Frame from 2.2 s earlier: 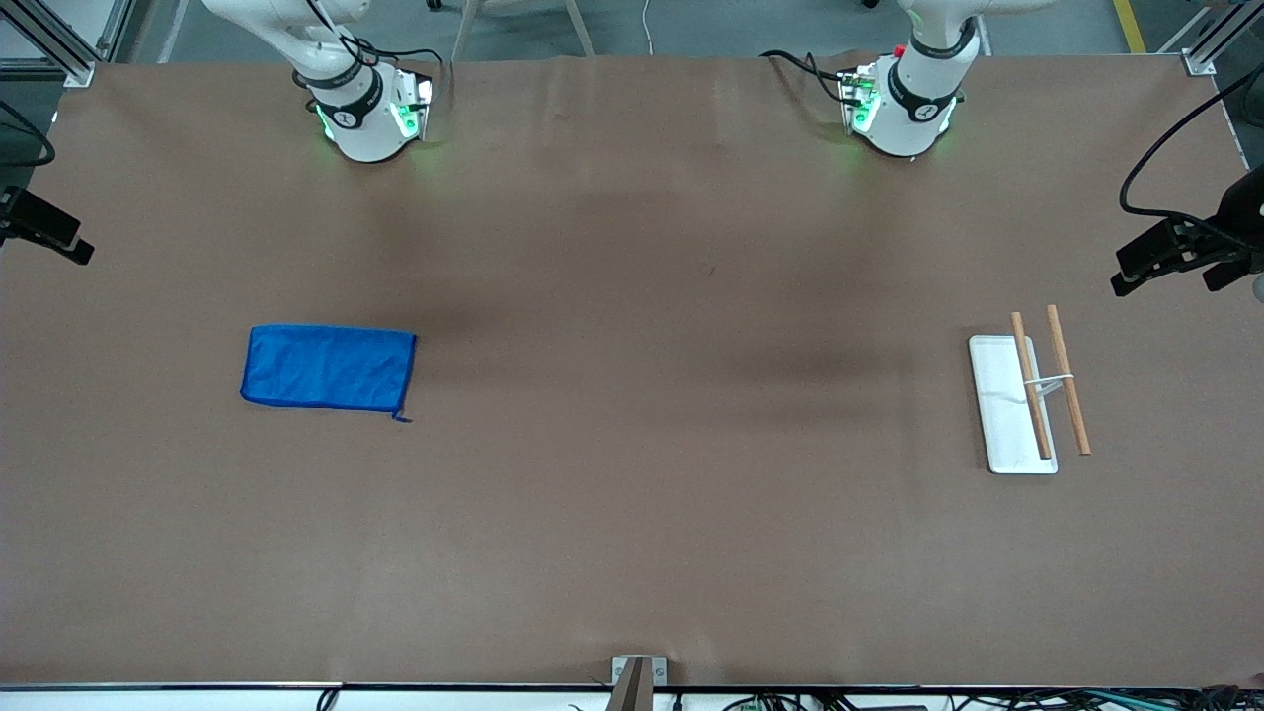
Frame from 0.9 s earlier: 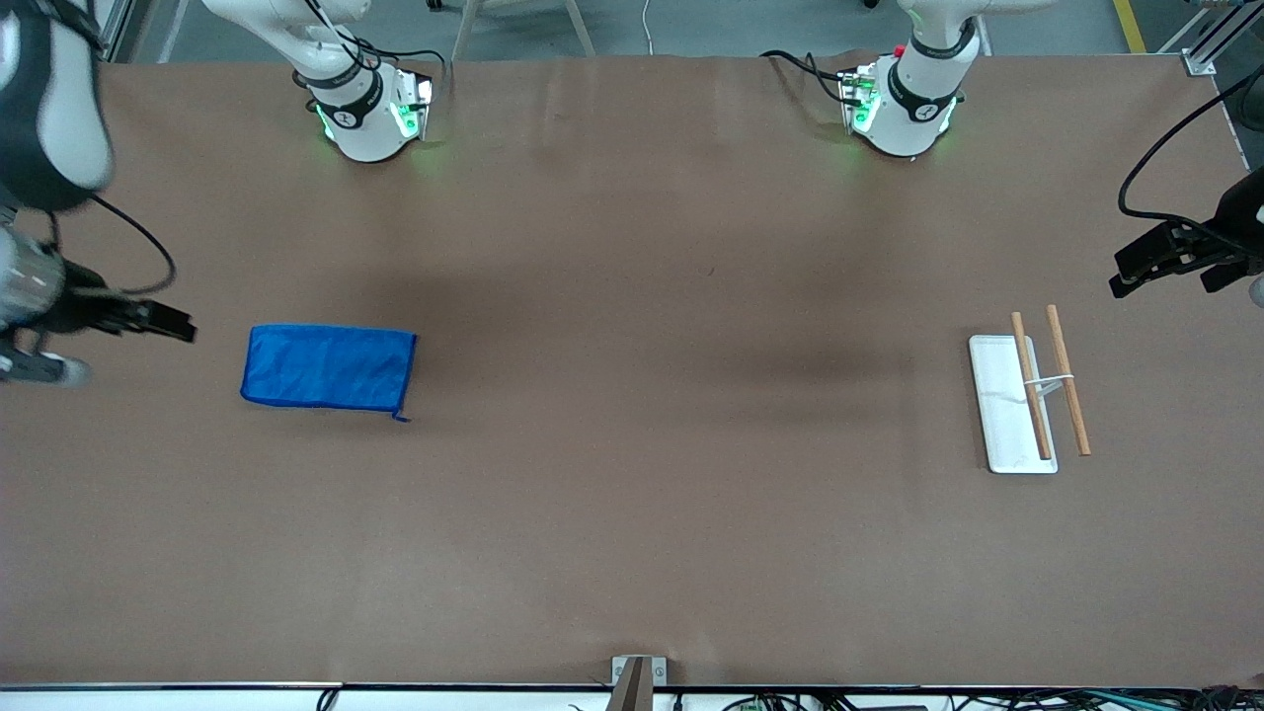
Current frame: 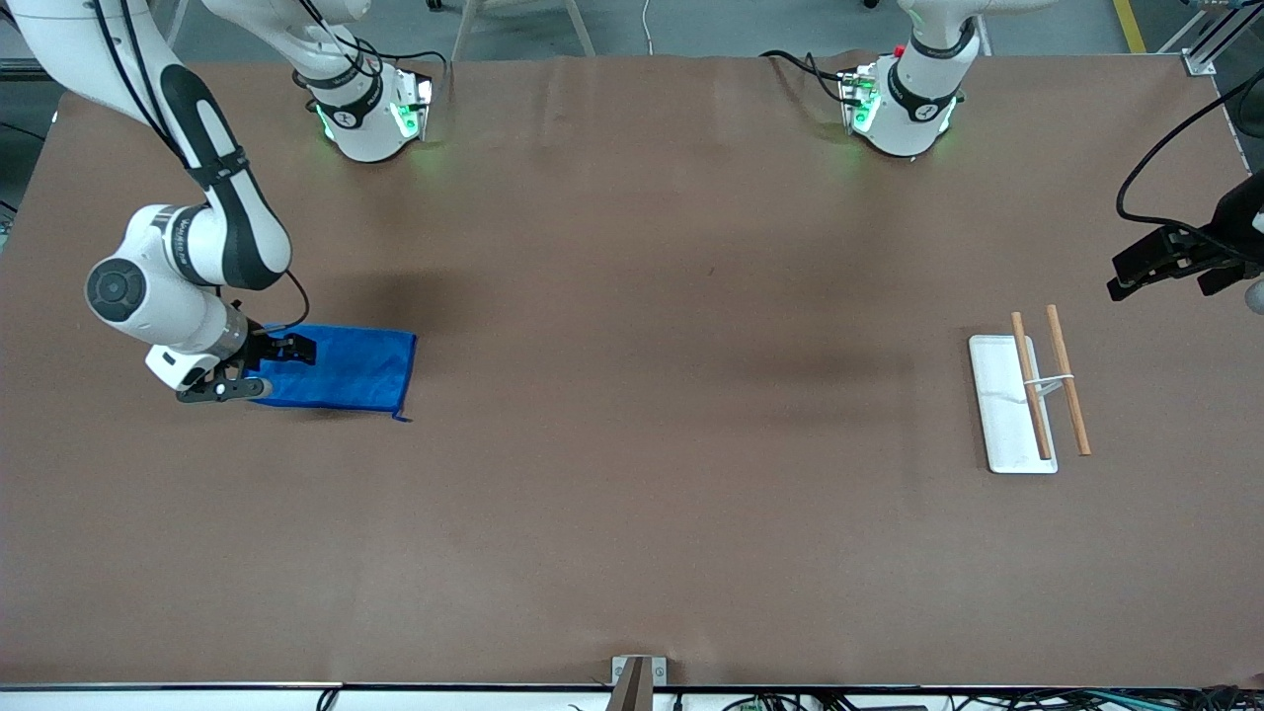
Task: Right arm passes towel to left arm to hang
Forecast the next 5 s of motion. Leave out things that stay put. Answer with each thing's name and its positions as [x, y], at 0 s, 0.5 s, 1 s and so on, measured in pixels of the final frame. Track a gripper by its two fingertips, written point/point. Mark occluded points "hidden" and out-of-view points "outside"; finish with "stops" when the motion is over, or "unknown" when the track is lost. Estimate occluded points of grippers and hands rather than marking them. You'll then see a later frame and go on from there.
blue towel: [328, 367] [328, 367] [328, 367] [330, 369] [312, 366] [336, 363] [475, 363] [599, 353] [712, 331] [772, 318] [802, 285]
robot's left gripper: [1115, 294]/[1198, 289] [1113, 296]/[1196, 291] [1113, 298]/[1195, 293] [1112, 299]/[1194, 294] [1112, 301]/[1194, 295] [1113, 302]/[1194, 296] [1107, 303]/[1186, 298] [1094, 306]/[1170, 303] [1097, 297]/[1160, 305] [994, 273]/[1034, 299] [924, 267]/[935, 295]
robot's right gripper: [258, 365]/[309, 360] [276, 364]/[325, 358] [286, 364]/[327, 359] [301, 364]/[312, 363] [298, 357]/[301, 357] [312, 355]/[316, 355] [451, 350]/[454, 349] [590, 342]/[594, 341] [705, 318]/[708, 316] [776, 305]/[778, 304] [813, 271]/[815, 270]

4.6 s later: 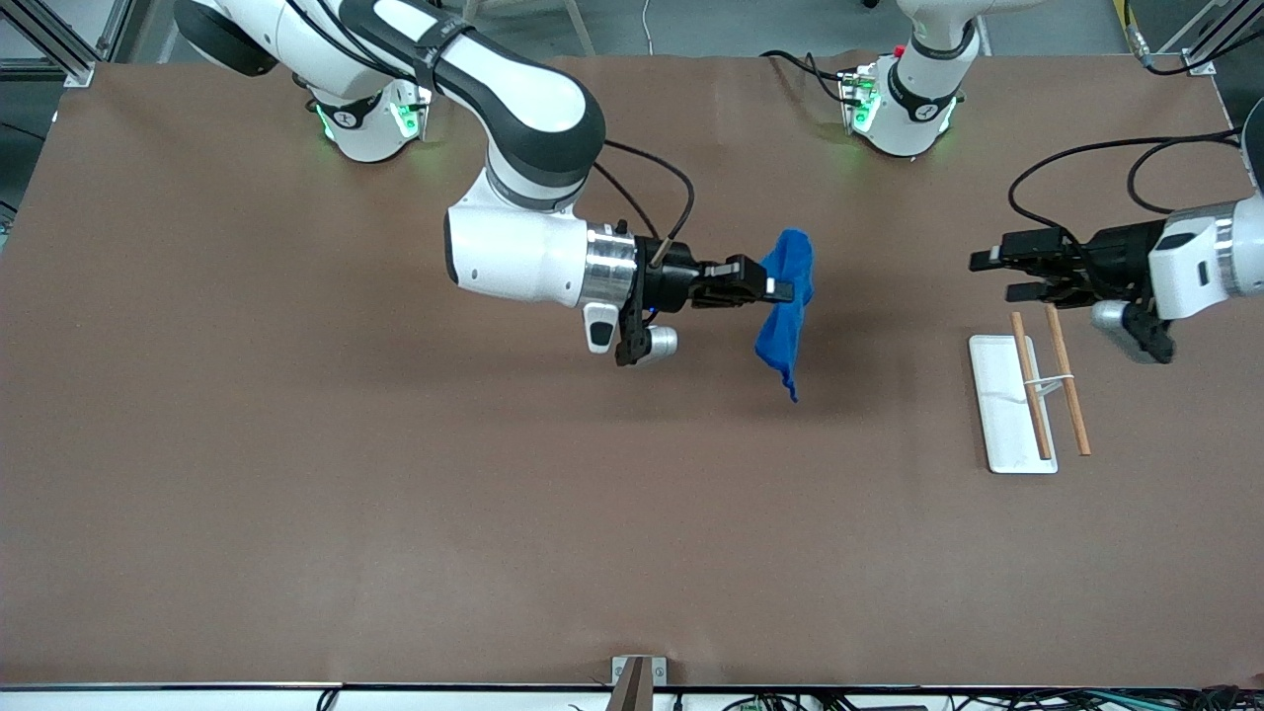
blue towel: [784, 306] [809, 277] [812, 275] [815, 271] [810, 271] [810, 271] [811, 271] [812, 272] [814, 276] [810, 293] [807, 328]
robot's left gripper: [970, 264]/[1003, 293] [911, 277]/[916, 303] [871, 278]/[864, 302] [832, 287]/[821, 307] [803, 299]/[796, 310] [805, 307]/[797, 317] [805, 319]/[792, 332] [810, 317]/[791, 333] [816, 323]/[810, 328] [822, 323]/[822, 324] [828, 315]/[828, 315]
robot's right gripper: [790, 293]/[793, 292] [815, 268]/[817, 268] [818, 266]/[820, 265] [822, 261]/[825, 260] [824, 259]/[826, 258] [824, 259]/[827, 258] [824, 259]/[827, 258] [824, 262]/[826, 261] [826, 263]/[828, 262] [823, 266]/[828, 265] [742, 314]/[772, 311]

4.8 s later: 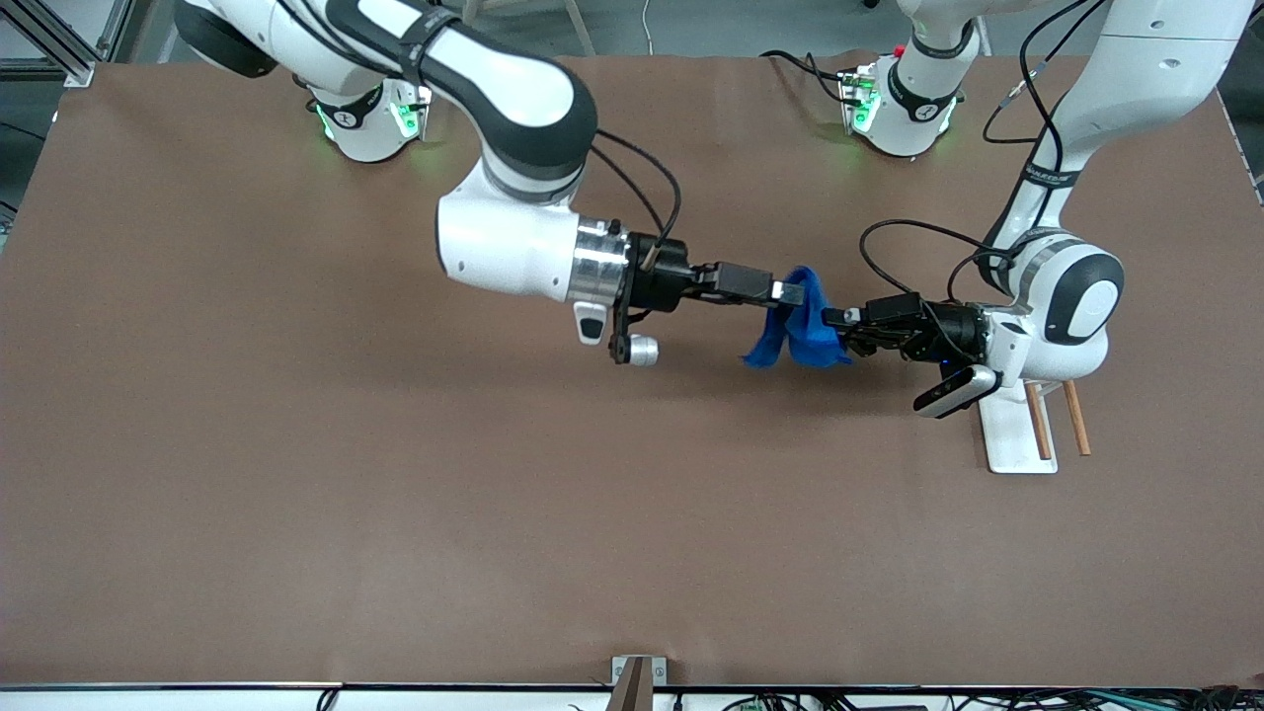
blue towel: [798, 324] [827, 336] [873, 356] [944, 361] [1003, 353] [1035, 358] [1039, 359] [1045, 365] [1052, 373] [1060, 377] [1025, 383]
robot's left gripper: [824, 318]/[823, 319] [850, 311]/[850, 312] [905, 322]/[905, 322] [992, 318]/[993, 319] [1041, 319]/[1042, 320] [1084, 324]/[1085, 325] [1098, 329]/[1099, 329] [1105, 338]/[1106, 337] [1134, 348]/[1135, 347] [1170, 360]/[1172, 350] [1170, 389]/[1189, 346]
robot's right gripper: [782, 297]/[804, 296] [614, 377]/[653, 373] [449, 425]/[505, 432] [224, 450]/[290, 463] [72, 348]/[150, 366] [8, 257]/[91, 277] outside/[76, 272] stops

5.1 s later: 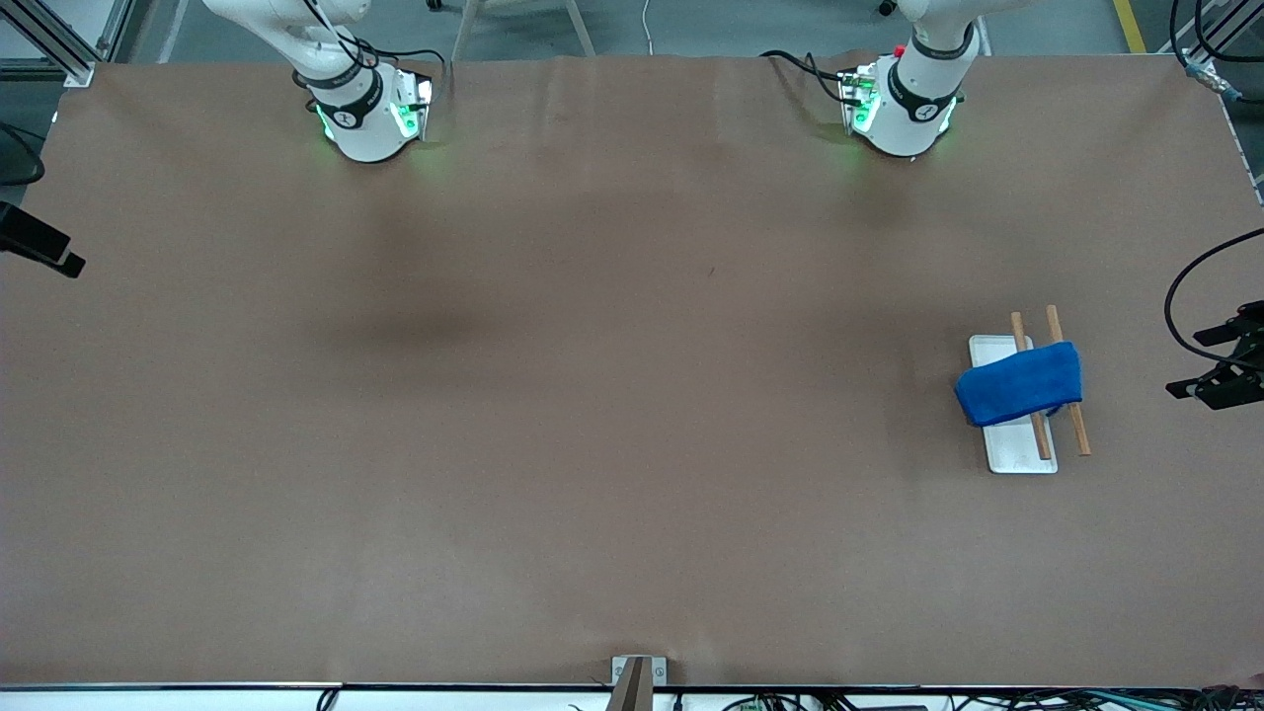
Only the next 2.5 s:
robot's left gripper: [1172, 390]/[1194, 344] [1125, 382]/[1178, 355] [1095, 350]/[1167, 344] [1094, 296]/[1175, 295] [1077, 265]/[1158, 269] [1071, 288]/[1152, 292]

